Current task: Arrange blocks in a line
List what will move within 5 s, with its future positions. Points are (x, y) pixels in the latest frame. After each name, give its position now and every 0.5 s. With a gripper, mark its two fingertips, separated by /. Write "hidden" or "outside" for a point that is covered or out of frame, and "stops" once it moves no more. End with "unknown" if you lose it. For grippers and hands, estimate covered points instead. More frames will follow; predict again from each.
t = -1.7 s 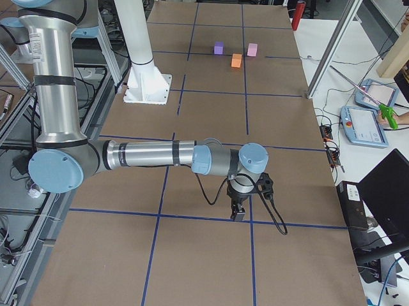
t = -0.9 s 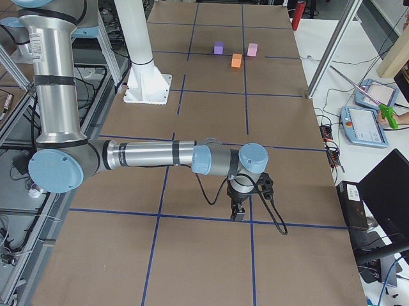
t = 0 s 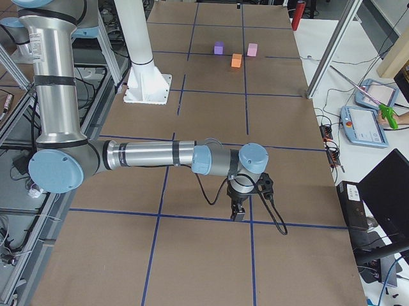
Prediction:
robot's left gripper: (238, 7)/(236, 12) (233, 23)/(232, 28) (230, 37)/(230, 42) (230, 45)/(229, 51) (230, 51)/(229, 57) (232, 53)/(231, 59) (233, 54)/(232, 61) (234, 56)/(234, 63) (234, 58)/(234, 65) (233, 60)/(232, 66) (235, 59)/(235, 63)

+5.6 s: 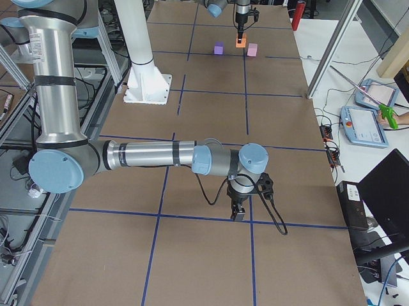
orange block: (241, 41) (241, 40) (240, 39) (240, 40) (238, 43) (237, 46) (237, 47) stops

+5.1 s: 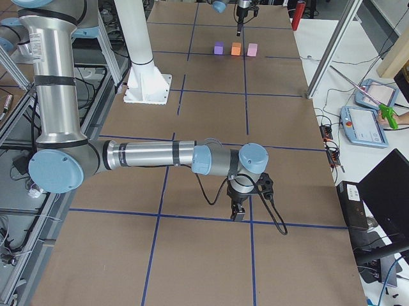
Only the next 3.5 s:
robot's left gripper: (237, 32)/(236, 38) (244, 5)/(240, 11) outside outside stops

